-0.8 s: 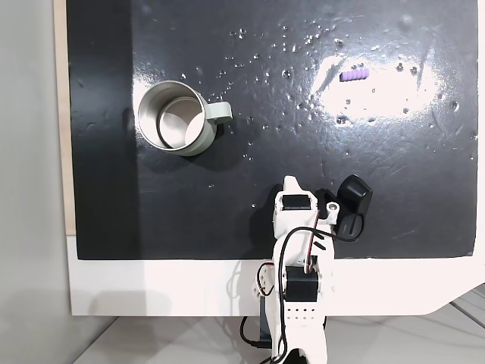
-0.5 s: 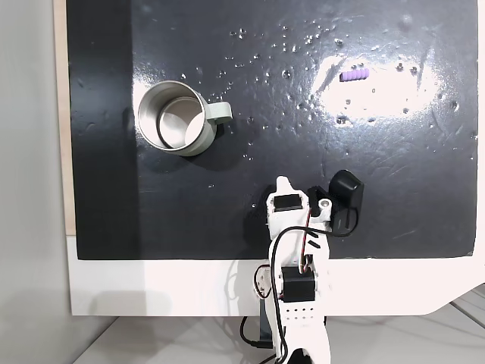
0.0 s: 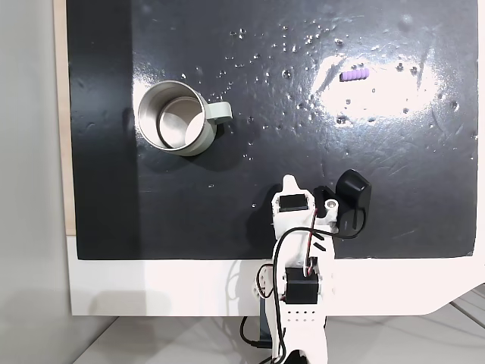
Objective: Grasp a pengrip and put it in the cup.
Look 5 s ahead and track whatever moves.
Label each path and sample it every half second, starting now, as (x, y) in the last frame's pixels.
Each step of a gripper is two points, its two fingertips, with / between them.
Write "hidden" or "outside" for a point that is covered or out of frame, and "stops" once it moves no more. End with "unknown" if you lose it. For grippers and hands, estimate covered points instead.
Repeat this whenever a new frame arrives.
purple pen grip: (355, 74) (355, 74) (355, 74) (355, 74) hidden hidden hidden hidden (338, 70) hidden hidden
gripper: (296, 177)/(296, 177) (323, 156)/(323, 156) (353, 115)/(353, 115) (372, 86)/(373, 83) (356, 77)/(360, 51) (354, 82)/(355, 56) (354, 88)/(354, 63) (364, 87)/(364, 81) (359, 73)/(360, 70) (296, 64)/(296, 62) (202, 82)/(201, 80)

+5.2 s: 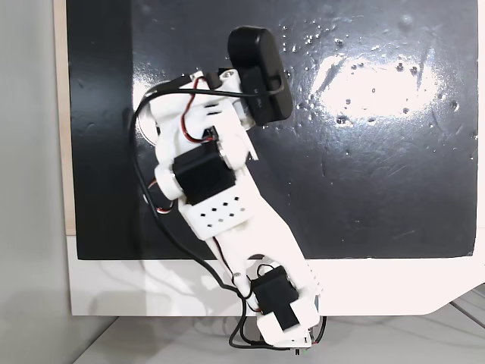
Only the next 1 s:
gripper: (184, 94)/(184, 93) (183, 109)/(182, 108) (182, 113)/(170, 88)

